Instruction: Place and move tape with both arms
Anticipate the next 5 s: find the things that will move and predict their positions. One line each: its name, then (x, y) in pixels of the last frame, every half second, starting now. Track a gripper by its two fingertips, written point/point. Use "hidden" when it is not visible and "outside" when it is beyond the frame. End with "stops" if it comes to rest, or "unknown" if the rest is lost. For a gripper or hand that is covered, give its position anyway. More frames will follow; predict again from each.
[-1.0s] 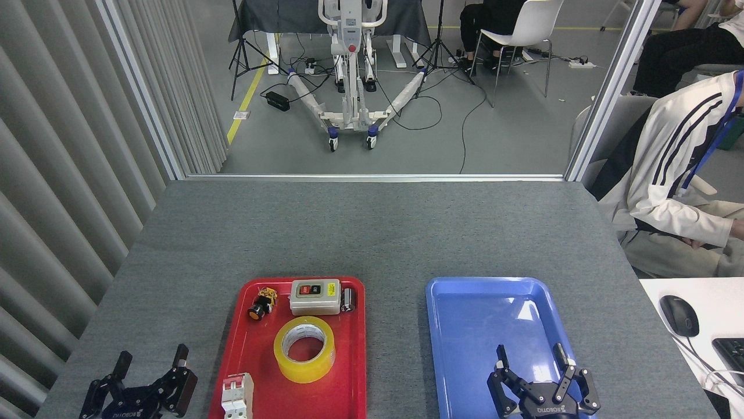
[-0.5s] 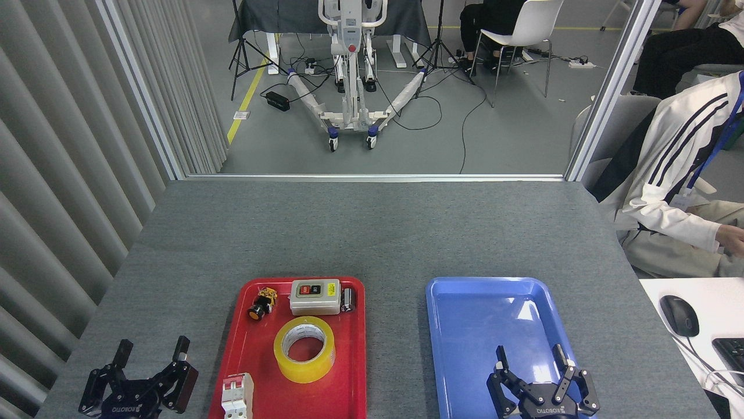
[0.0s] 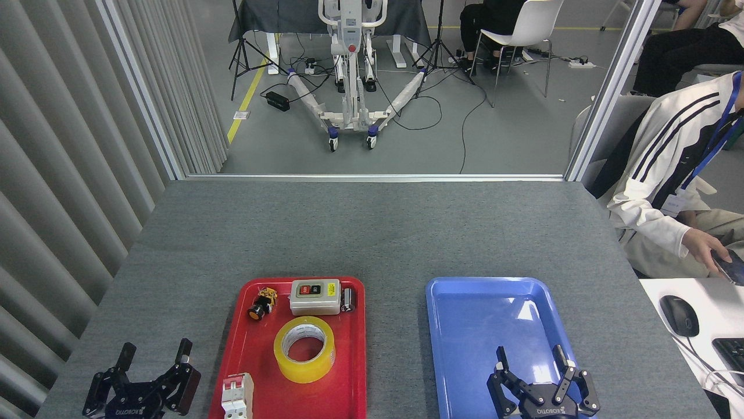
yellow tape roll: (305, 349) (305, 349) (305, 349) (305, 349) (304, 351) (303, 356) (329, 355) (383, 351) (412, 359) (431, 380) (437, 384)
robot's left gripper: (132, 340)/(184, 337) (132, 340)/(184, 337) (184, 304)/(232, 308) (254, 315)/(295, 328) (266, 326)/(303, 336) (274, 345)/(274, 345) (314, 328)/(314, 328) (380, 329)/(380, 329) (403, 349)/(403, 349) (421, 368)/(421, 368) (413, 365)/(425, 378)
robot's right gripper: (554, 345)/(501, 347) (554, 345)/(502, 348) (554, 346)/(502, 348) (554, 346)/(502, 348) (554, 346)/(502, 349) (554, 347)/(501, 349) (553, 347)/(501, 349) (555, 341)/(503, 355) (507, 373)/outside (431, 399)/outside outside

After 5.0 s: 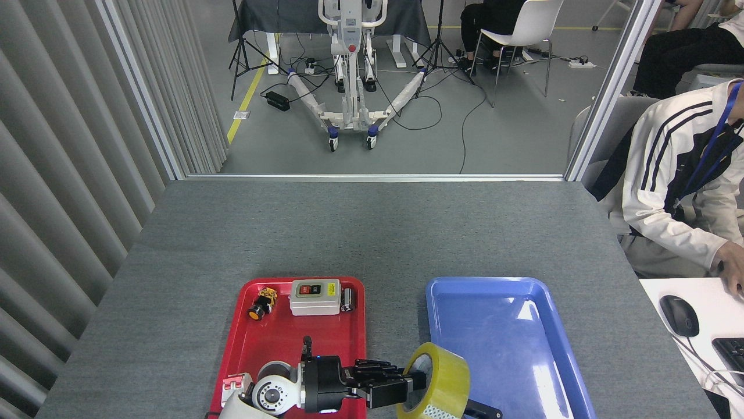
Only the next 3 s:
yellow tape roll: (434, 385) (484, 356) (547, 328) (520, 345) (522, 369) (523, 363) (523, 362)
robot's left gripper: (416, 367)/(426, 378) (352, 328)/(366, 340) (248, 312)/(289, 322) (200, 317)/(248, 317) (193, 307)/(242, 308) (172, 313)/(223, 312) (168, 313)/(219, 312)
robot's right gripper: (415, 418)/(415, 418) (456, 373)/(456, 373) (532, 336)/(516, 344) (561, 315)/(514, 333) (594, 276)/(538, 290) (583, 321)/(529, 323) (577, 324)/(522, 325)

